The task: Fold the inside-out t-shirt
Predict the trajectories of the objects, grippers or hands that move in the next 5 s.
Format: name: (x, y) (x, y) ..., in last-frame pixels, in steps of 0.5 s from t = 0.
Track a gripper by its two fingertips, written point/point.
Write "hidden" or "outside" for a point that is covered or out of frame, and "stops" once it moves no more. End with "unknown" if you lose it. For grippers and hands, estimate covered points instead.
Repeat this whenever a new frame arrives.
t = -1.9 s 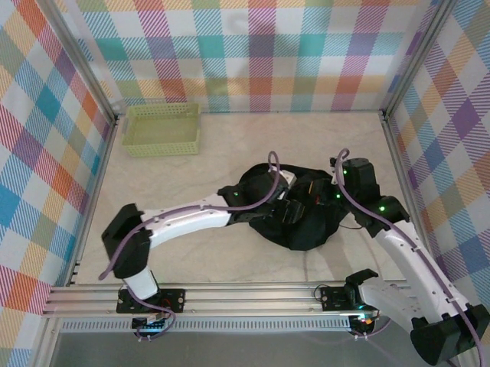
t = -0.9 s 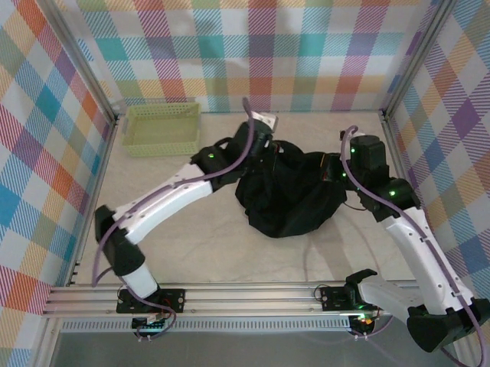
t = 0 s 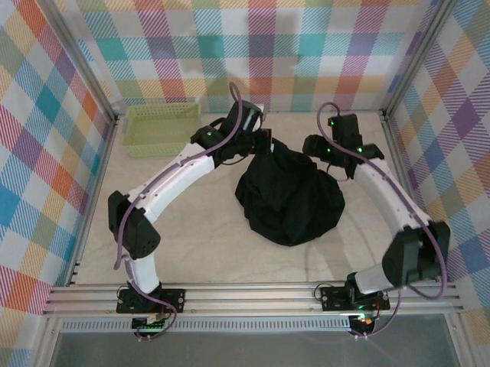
black t-shirt: (289, 195) (289, 195) (289, 195) (289, 195) (293, 195) (293, 195) (295, 194) (288, 196) (278, 199) stops
robot's left gripper: (266, 140)/(266, 140) (276, 139)/(276, 139) (277, 138)/(277, 138) (279, 127)/(279, 127) (246, 160)/(264, 161) (265, 193)/(284, 198) (259, 186)/(259, 186) (243, 170)/(243, 170) (233, 191)/(245, 193) (246, 199)/(259, 199) (247, 202)/(261, 202)
robot's right gripper: (308, 146)/(326, 151) (278, 177)/(292, 179) (273, 178)/(281, 180) (282, 171)/(282, 171) (303, 146)/(303, 146) (298, 147)/(299, 147) (315, 148)/(315, 148) (319, 150)/(319, 150) (309, 169)/(318, 172) (294, 178)/(305, 180) (292, 189)/(301, 190)

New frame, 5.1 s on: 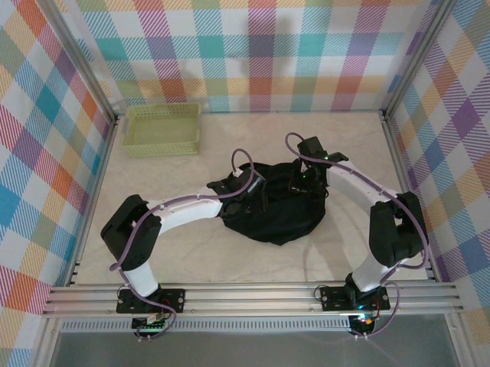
robot's left gripper: (247, 202)/(261, 202) (242, 203)/(260, 203) (242, 202)/(261, 201) (241, 205)/(260, 204) (241, 199)/(259, 196) (247, 202)/(255, 200) (250, 213)/(250, 213) (248, 218)/(248, 218) (244, 217)/(244, 217) (229, 191)/(229, 191) (240, 201)/(240, 201)
robot's right gripper: (293, 188)/(299, 189) (296, 184)/(297, 185) (293, 189)/(305, 191) (298, 193)/(298, 193) (296, 178)/(297, 178) (299, 189)/(299, 189) (300, 196)/(316, 197) (265, 213)/(280, 205) (271, 199)/(271, 199) (275, 179)/(276, 179) (278, 176)/(278, 176)

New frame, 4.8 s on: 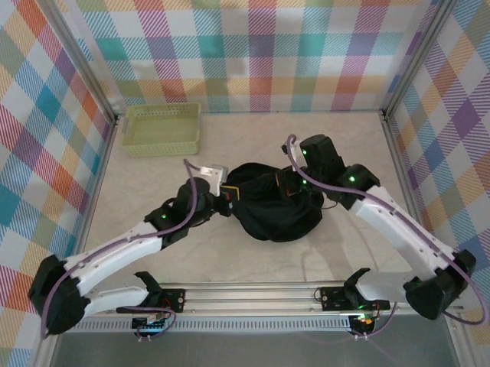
robot's left gripper: (236, 189)/(236, 189) (231, 208)/(243, 211) (242, 198)/(259, 201) (249, 204)/(250, 204) (245, 206)/(245, 206) (246, 206)/(246, 206) (245, 207)/(246, 207) (239, 200)/(241, 200) (231, 198)/(243, 200) (249, 199)/(255, 201) (256, 204)/(259, 205)
robot's right gripper: (279, 176)/(280, 176) (271, 171)/(271, 171) (260, 175)/(260, 175) (263, 172)/(264, 172) (261, 170)/(271, 166) (262, 193)/(272, 188) (273, 189)/(274, 189) (272, 180)/(273, 180) (277, 183)/(277, 183) stops

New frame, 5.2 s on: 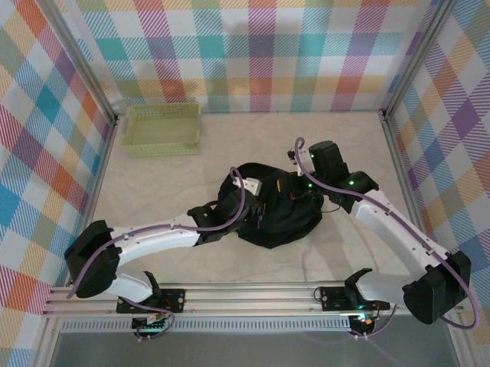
robot's left gripper: (258, 204)/(261, 205) (257, 203)/(262, 204) (252, 196)/(259, 197) (255, 205)/(255, 205) (243, 208)/(243, 208) (246, 208)/(246, 208) (247, 208)/(247, 208) (240, 188)/(240, 188) (247, 200)/(253, 201) (244, 201)/(262, 202) (253, 202)/(255, 202)
robot's right gripper: (278, 184)/(279, 184) (279, 184)/(280, 184) (285, 189)/(285, 188) (290, 188)/(291, 188) (296, 195)/(305, 195) (280, 198)/(290, 195) (281, 195)/(282, 195) (290, 187)/(290, 187) (296, 200)/(306, 201) (286, 192)/(309, 188) (286, 190)/(305, 186)

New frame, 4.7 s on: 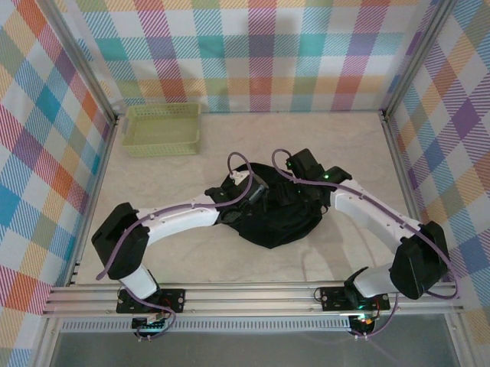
robot's left gripper: (246, 202)/(260, 200) (253, 209)/(253, 209) (255, 215)/(255, 215) (263, 217)/(263, 217) (266, 222)/(267, 222) (262, 222)/(269, 224) (263, 214)/(273, 220) (268, 219)/(273, 222) (260, 228)/(260, 228) stops
robot's right gripper: (283, 195)/(305, 190) (290, 182)/(308, 180) (283, 184)/(298, 180) (280, 201)/(291, 199) (299, 207)/(300, 207) (304, 224)/(312, 224) (301, 206)/(311, 206) (299, 208)/(310, 207) (282, 219)/(303, 214) (291, 198)/(306, 196) (279, 212)/(287, 209)

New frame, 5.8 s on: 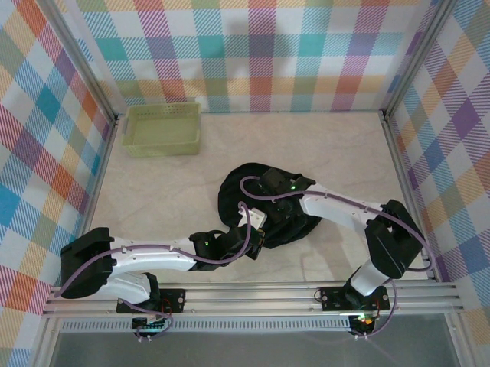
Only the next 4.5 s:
black t-shirt: (269, 203) (269, 203) (269, 203) (269, 203) (269, 203) (269, 205) (269, 205) (267, 206) (264, 207) (261, 209)
robot's left gripper: (260, 231)/(260, 231) (258, 229)/(259, 230) (244, 207)/(244, 207) (247, 200)/(247, 200) (239, 206)/(241, 206) (214, 220)/(227, 221) (263, 237)/(281, 251) (262, 223)/(275, 231) (238, 220)/(239, 220) (183, 224)/(183, 223)
robot's right gripper: (276, 213)/(287, 206) (282, 208)/(283, 208) (282, 201)/(283, 201) (284, 194)/(284, 194) (272, 192)/(286, 186) (283, 203)/(302, 200) (304, 192)/(323, 196) (305, 196)/(324, 201) (303, 199)/(322, 203) (295, 184)/(313, 188)

